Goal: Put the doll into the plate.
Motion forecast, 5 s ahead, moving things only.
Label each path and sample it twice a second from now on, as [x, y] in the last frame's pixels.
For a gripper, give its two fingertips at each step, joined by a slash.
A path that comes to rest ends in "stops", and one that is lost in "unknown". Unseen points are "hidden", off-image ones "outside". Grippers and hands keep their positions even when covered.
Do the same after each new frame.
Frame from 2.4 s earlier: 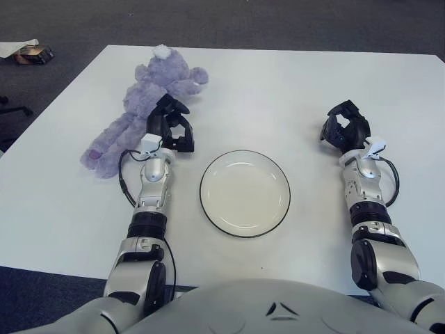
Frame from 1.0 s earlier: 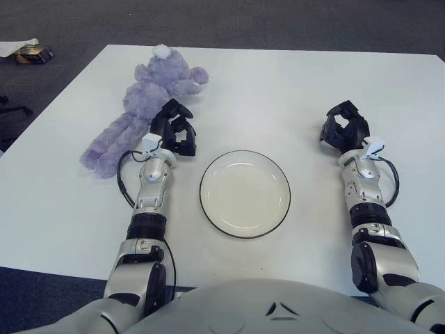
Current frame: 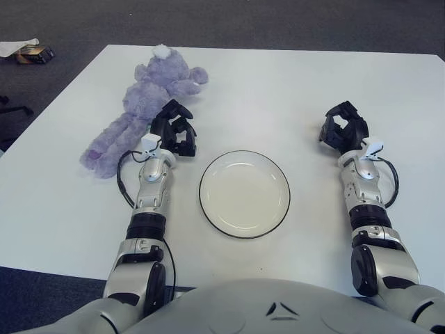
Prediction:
left gripper: [190, 129]/[193, 118] [190, 129]/[193, 118] [190, 129]/[193, 118] [189, 128]/[191, 117] [188, 122]/[188, 108] [195, 122]/[193, 105] [196, 122]/[190, 106] [194, 120]/[173, 93] [190, 120]/[161, 84] [185, 123]/[153, 77] [178, 120]/[141, 69]
right gripper: [330, 118]/[326, 114] [327, 119]/[324, 115] [325, 120]/[322, 115] [324, 120]/[320, 116] [323, 120]/[320, 117] stops

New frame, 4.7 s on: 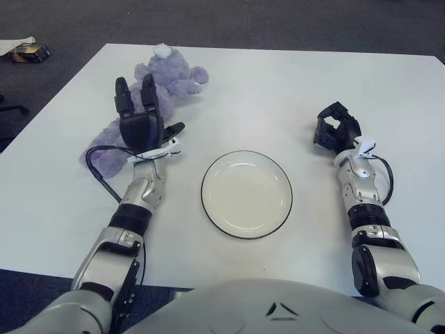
purple plush rabbit doll: [145, 106] [145, 106] [145, 106] [145, 106] [145, 105] [147, 103] [148, 100] [149, 99] [150, 101] [151, 103] [156, 101]
left gripper: [184, 124]/[150, 74] [176, 118]/[138, 67] [173, 116]/[132, 64] [172, 118]/[134, 65] [174, 119]/[138, 69] [177, 118]/[141, 72] [177, 116]/[145, 74] [174, 113]/[148, 79] [170, 112]/[149, 81] [168, 112]/[152, 81] [171, 112]/[157, 81]

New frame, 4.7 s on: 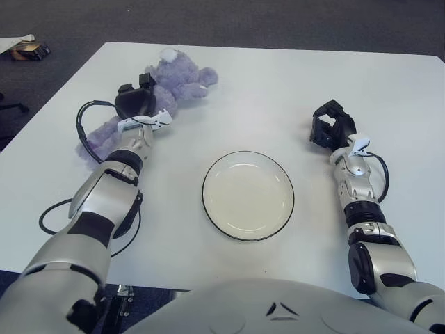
purple plush rabbit doll: [151, 103] [159, 100] [178, 97] [202, 96] [226, 96] [250, 92] [257, 87] [261, 86] [262, 86] [267, 87] [268, 88]
left gripper: [168, 112]/[153, 81] [173, 113]/[159, 81] [185, 109]/[174, 82] [202, 106]/[192, 83] [218, 104]/[210, 85] [225, 99]/[220, 88] [228, 93]/[222, 95] [233, 90]/[227, 96] [235, 88]/[229, 96] [239, 91]/[234, 97] [240, 91]/[234, 98]
right gripper: [316, 117]/[313, 113] [317, 117]/[314, 114] [317, 118]/[314, 114] [319, 117]/[316, 114] [322, 117]/[319, 113] [326, 117]/[325, 113] [323, 120]/[327, 115] [321, 126]/[334, 115] [318, 125]/[331, 111] [316, 124]/[327, 109] [314, 124]/[326, 107]

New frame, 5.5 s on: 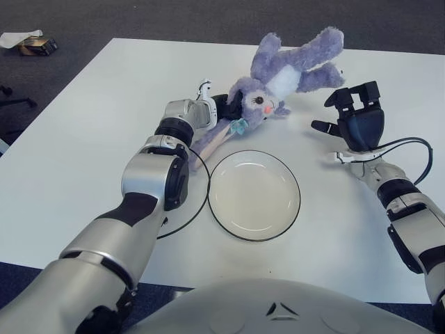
purple plush rabbit doll: [269, 89] [272, 84] [275, 64] [279, 59] [284, 61] [289, 61] [292, 62] [290, 64] [290, 67] [292, 72] [290, 73]
left gripper: [240, 91]/[234, 98] [243, 84]/[241, 96] [243, 68]/[252, 88] [246, 64]/[258, 86] [249, 66]/[262, 89] [252, 64]/[265, 90] [255, 66]/[267, 93] [256, 68]/[269, 96] stops
right gripper: [311, 123]/[325, 105] [312, 115]/[323, 86] [319, 109]/[329, 76] [322, 106]/[332, 69] [322, 102]/[334, 61] [320, 99]/[334, 52] [321, 91]/[341, 41] [322, 86]/[343, 33] [325, 84]/[345, 28] [327, 88]/[349, 29] [325, 94]/[349, 36]

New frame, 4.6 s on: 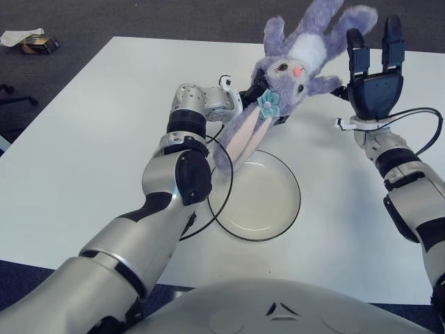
purple plush rabbit doll: [293, 73] [290, 73] [286, 74] [286, 75] [288, 75] [289, 76] [290, 78] [290, 80] [291, 82] [290, 83] [290, 88]
left gripper: [261, 70]/[274, 97] [258, 68]/[272, 95] [254, 66]/[270, 93] [255, 66]/[270, 94] [256, 66]/[272, 94] [257, 68]/[272, 96] [258, 69]/[273, 98] [259, 71]/[273, 100] [259, 72]/[274, 101] [259, 73]/[274, 103] [260, 76]/[273, 108]
right gripper: [327, 90]/[350, 30] [325, 95]/[349, 38] [322, 101]/[348, 46] [320, 102]/[343, 49] [319, 99]/[340, 45] [316, 98]/[334, 44] [315, 99]/[328, 45] [313, 101]/[322, 46] [312, 103]/[316, 48] [311, 103]/[315, 48] [313, 103]/[315, 53]

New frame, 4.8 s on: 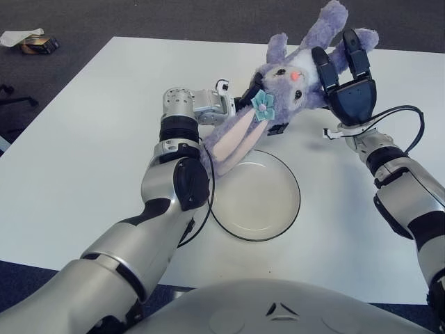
purple plush rabbit doll: [290, 84] [290, 93] [290, 101] [289, 106] [289, 107] [286, 102] [285, 95] [286, 98] [287, 109] stops
left gripper: [259, 74]/[273, 104] [261, 79]/[274, 112] [263, 84]/[274, 118] [263, 89]/[274, 121] [264, 95]/[269, 120] [269, 95]/[260, 99] [267, 92]/[259, 78] [266, 89]/[261, 65] [266, 87]/[264, 56] [264, 89]/[262, 58] [277, 108]/[268, 39]
right gripper: [311, 103]/[315, 48] [315, 103]/[316, 60] [321, 103]/[318, 69] [327, 102]/[320, 72] [327, 102]/[324, 71] [320, 99]/[325, 69] [317, 95]/[327, 66] [319, 95]/[329, 67] [324, 100]/[330, 72] stops

